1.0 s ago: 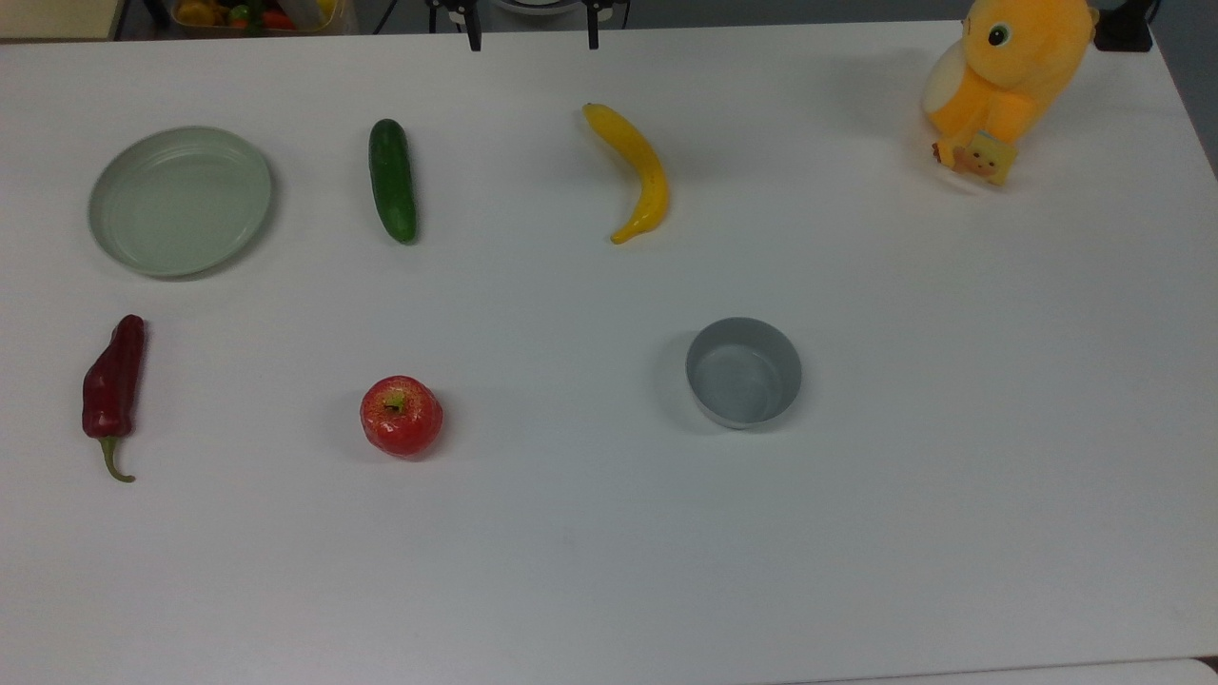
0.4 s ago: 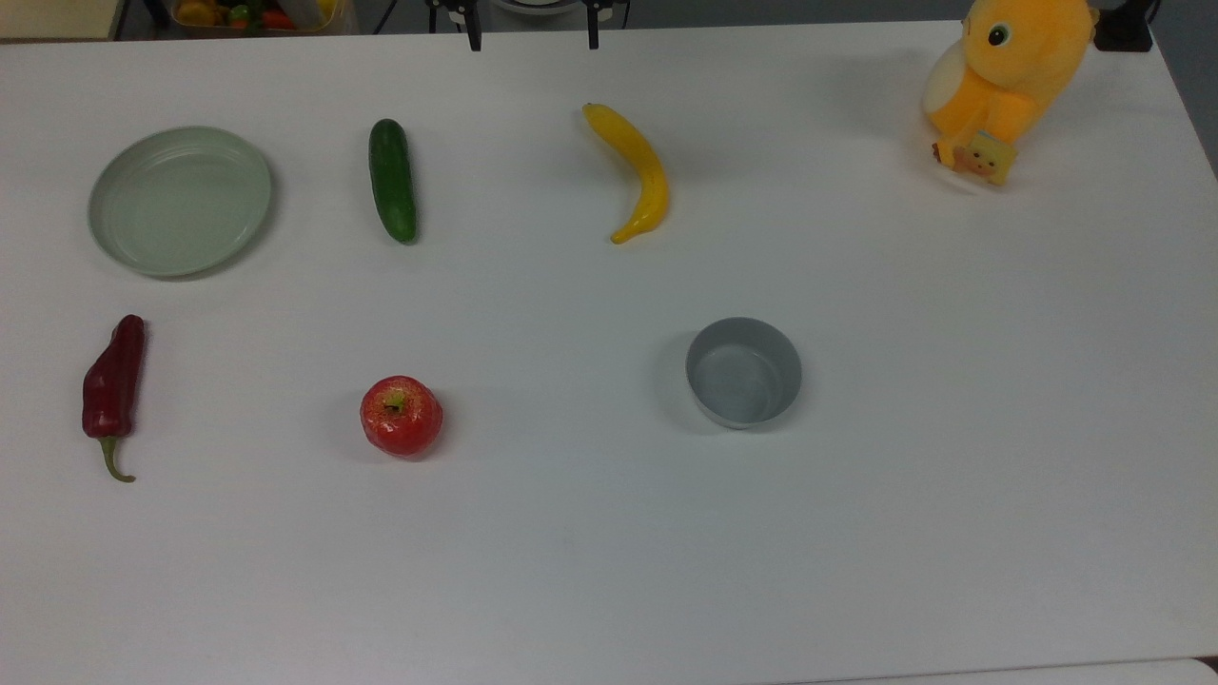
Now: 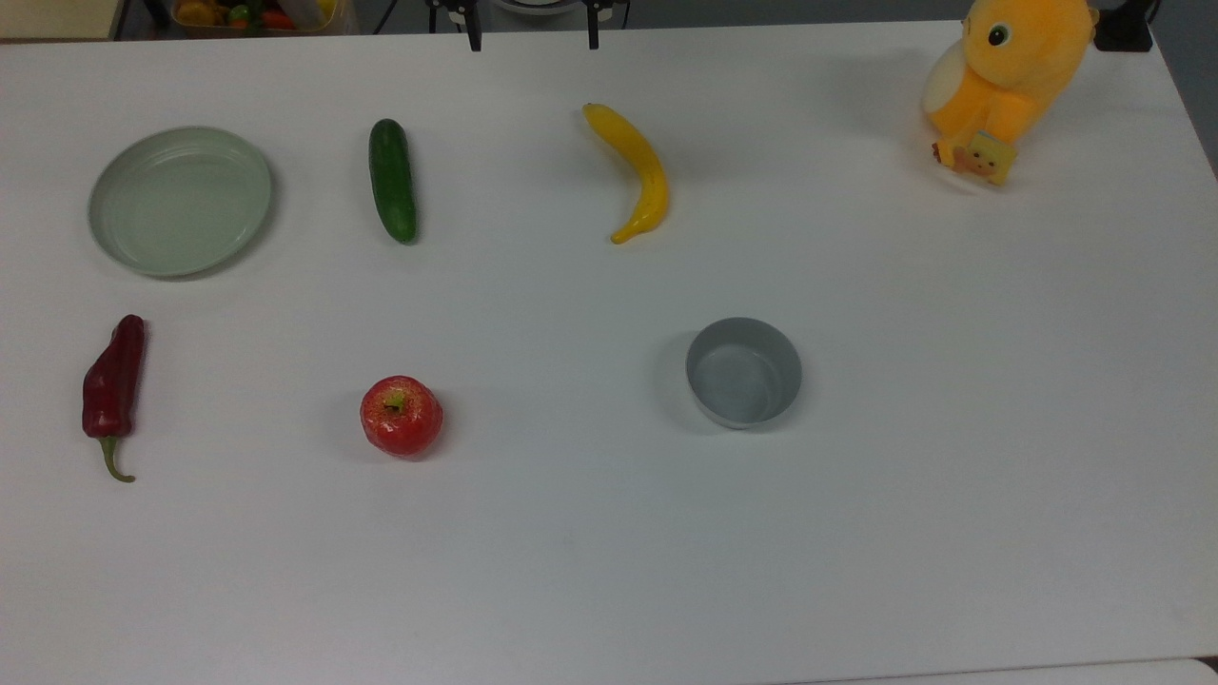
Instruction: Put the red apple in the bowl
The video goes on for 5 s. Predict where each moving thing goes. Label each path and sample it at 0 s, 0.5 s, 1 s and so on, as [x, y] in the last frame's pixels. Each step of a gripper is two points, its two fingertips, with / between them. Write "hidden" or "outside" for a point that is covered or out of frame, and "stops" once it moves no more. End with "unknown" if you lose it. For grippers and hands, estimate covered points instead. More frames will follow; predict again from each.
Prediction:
red apple: [402, 417] [402, 417] [402, 417] [402, 417] [402, 417] [402, 417] [401, 417] [396, 417] [410, 385] [507, 341] [644, 326]
gripper: [483, 45]/[589, 43] [472, 50]/[578, 50] [419, 162]/[526, 163] [335, 295]/[438, 297] [338, 366]/[433, 369] [349, 399]/[440, 402] [350, 405]/[438, 407] [361, 409]/[426, 410] [353, 387]/[424, 387] [450, 328]/[526, 322] [612, 317]/[684, 308]

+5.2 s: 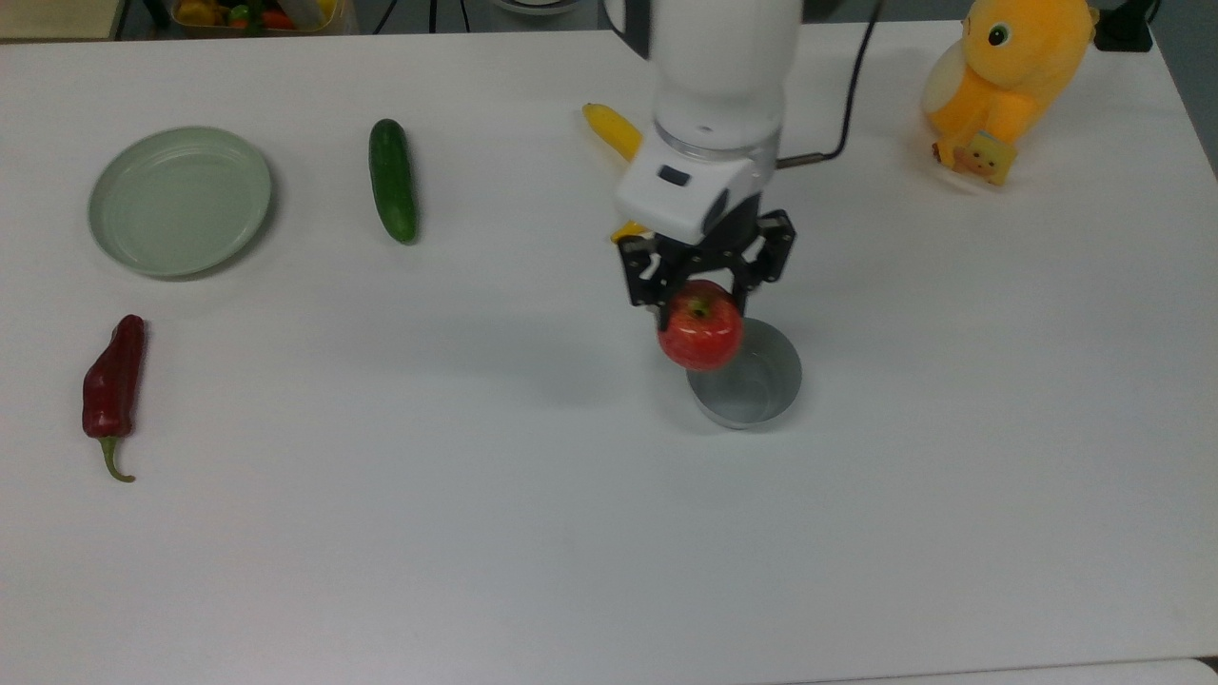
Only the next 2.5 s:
red apple: [700, 325] [761, 375] stops
gripper: [665, 323]/[734, 312] [730, 374]/[794, 363] [719, 377]/[795, 365] [714, 368]/[804, 354] [632, 191]/[739, 185] outside/[619, 5]

